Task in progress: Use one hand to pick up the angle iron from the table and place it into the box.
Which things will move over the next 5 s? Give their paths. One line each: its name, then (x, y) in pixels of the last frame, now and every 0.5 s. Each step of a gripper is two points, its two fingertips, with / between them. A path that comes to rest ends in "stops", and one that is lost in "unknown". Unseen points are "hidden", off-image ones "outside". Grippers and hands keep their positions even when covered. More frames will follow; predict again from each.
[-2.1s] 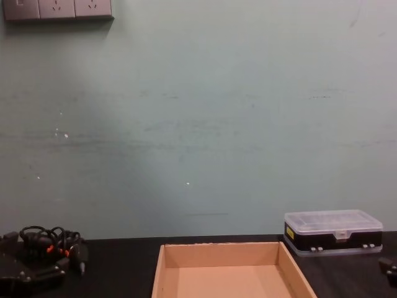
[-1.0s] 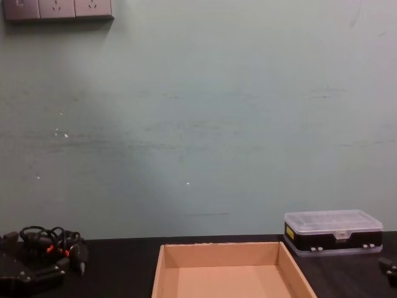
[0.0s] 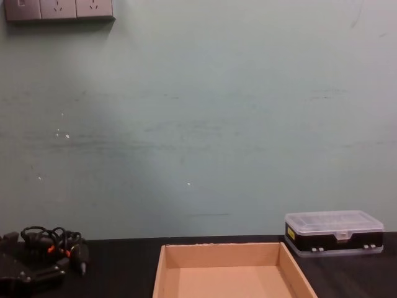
small silver angle bracket: hidden hidden hidden hidden hidden hidden hidden (315, 259) (279, 249) (258, 261) (256, 273)
robot's right gripper: outside outside outside outside outside outside outside (304, 247)/(309, 244) (261, 248)/(265, 245) (247, 258)/(251, 256) (244, 258)/(252, 254)

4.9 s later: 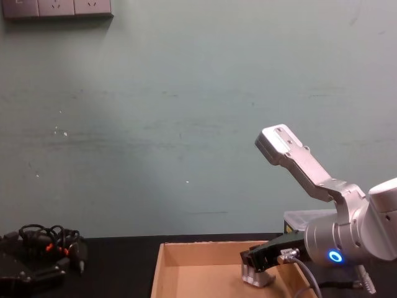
robot's right gripper: (245, 258)/(251, 254) (236, 263)/(258, 250) (230, 266)/(266, 245) (236, 254)/(274, 231) (269, 292)/(311, 260) outside outside outside outside outside outside

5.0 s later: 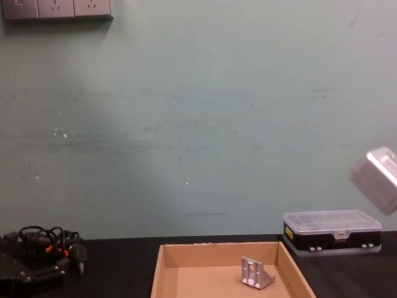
large silver angle bracket: hidden (243, 268) (241, 272) (240, 281) (242, 284) (242, 285) (243, 287) stops
robot's right gripper: outside (263, 267)/(267, 263) (242, 256)/(246, 253) (242, 270)/(246, 268) (245, 272)/(248, 269) (237, 276)/(251, 265) (229, 282)/(259, 260) (220, 278)/(257, 252) outside/(259, 273) outside outside

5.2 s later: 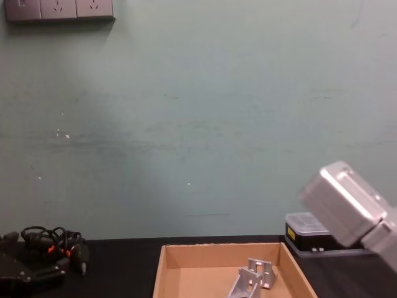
grey slotted angle bracket: hidden hidden hidden hidden hidden hidden hidden hidden (214, 268) (198, 270) (197, 278)
robot's right gripper: outside outside outside outside outside outside outside (197, 296)/(235, 271) (183, 268)/(218, 250) (175, 273)/(207, 257) (174, 281)/(205, 265)

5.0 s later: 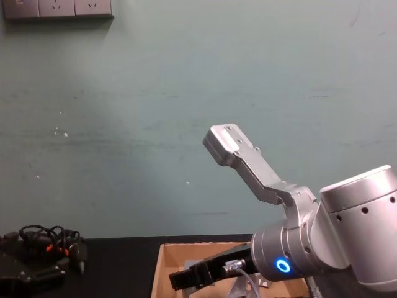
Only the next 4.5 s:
grey slotted angle bracket: (197, 278) (198, 283) (199, 288) (199, 294) stops
robot's right gripper: (174, 281)/(205, 265) (173, 290)/(204, 274) (170, 292)/(203, 275) (167, 294)/(208, 272) (169, 284)/(211, 261) (194, 254)/(238, 230) (255, 262)/(304, 235) (301, 283)/(354, 255) (297, 281)/(351, 253) (296, 280)/(350, 252)

